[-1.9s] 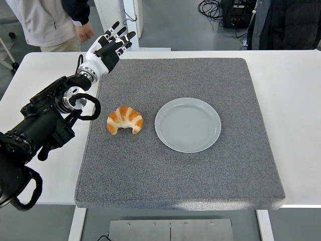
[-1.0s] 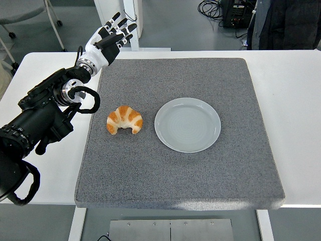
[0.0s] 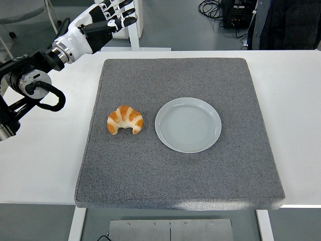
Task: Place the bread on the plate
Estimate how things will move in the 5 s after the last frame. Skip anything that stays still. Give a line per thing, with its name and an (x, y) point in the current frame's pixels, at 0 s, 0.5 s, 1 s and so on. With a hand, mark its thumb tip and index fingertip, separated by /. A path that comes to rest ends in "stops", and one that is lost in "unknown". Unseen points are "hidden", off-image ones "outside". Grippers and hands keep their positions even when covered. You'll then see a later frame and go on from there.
croissant: (125, 119) (125, 119) (125, 119) (125, 119) (125, 119) (125, 119) (125, 119) (126, 117) (130, 114) (124, 72) (134, 45)
black and white robot hand: (136, 20)/(122, 0) (123, 50)/(123, 0) (113, 73)/(118, 18) (109, 112)/(123, 60) (111, 128)/(128, 81) (120, 134)/(133, 90) (126, 130)/(137, 87) (127, 128)/(137, 88) (132, 123)/(142, 104) (127, 83)/(138, 62) (137, 57)/(151, 35)

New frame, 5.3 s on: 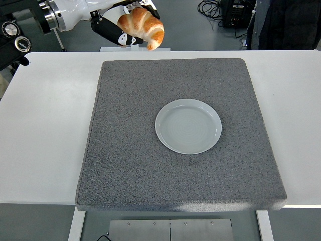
croissant: (141, 28) (198, 56) (208, 92) (202, 115) (191, 122) (186, 124) (185, 125) (183, 123) stops
black and white robot hand: (143, 41)/(159, 18) (195, 68)/(218, 48) (205, 101)/(227, 88) (198, 122)/(218, 111) (188, 129)/(206, 118) (184, 131)/(201, 120) (183, 132)/(199, 121) (181, 134)/(204, 112) (183, 117)/(214, 77) (186, 72)/(200, 32) (182, 27)/(165, 5)

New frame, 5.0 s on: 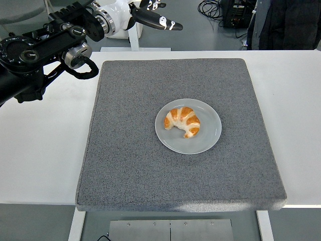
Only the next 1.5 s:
black and white robot hand: (182, 28)/(166, 5) (177, 15)/(161, 0) (166, 11)/(149, 1) (150, 21)/(133, 6)

